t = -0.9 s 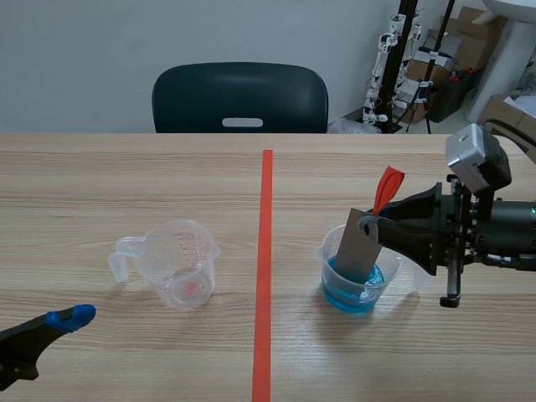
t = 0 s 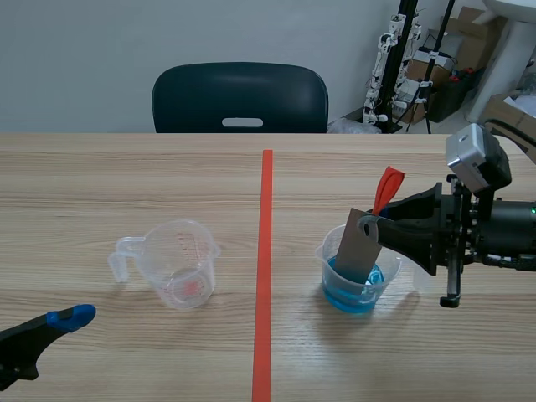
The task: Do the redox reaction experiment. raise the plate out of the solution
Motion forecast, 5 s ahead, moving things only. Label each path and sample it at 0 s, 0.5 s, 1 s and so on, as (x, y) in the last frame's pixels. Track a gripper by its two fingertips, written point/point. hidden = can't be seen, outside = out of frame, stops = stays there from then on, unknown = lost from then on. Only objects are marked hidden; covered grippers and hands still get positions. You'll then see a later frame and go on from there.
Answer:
gray metal plate with red loop: (358, 246) (358, 246) (358, 245) (374, 222) (389, 200) (404, 177) (409, 157) (414, 136) stops
robot's left gripper: (90, 323)/outside (90, 323)/outside (83, 323)/outside (40, 339)/(51, 369) outside (50, 207)/(50, 207) (150, 219)/(150, 219) (221, 212)/(221, 212) (258, 216)/(258, 216) (270, 221)/(270, 221) (273, 224)/(273, 224)
robot's right gripper: (367, 218)/(368, 217) (367, 217)/(368, 216) (367, 217)/(368, 216) (373, 212)/(373, 211) (392, 176)/(392, 175) (424, 130)/(424, 129) (436, 92)/(437, 92) (438, 69)/(439, 69) (429, 73)/(429, 73) (436, 70)/(437, 70) (436, 70)/(437, 70)

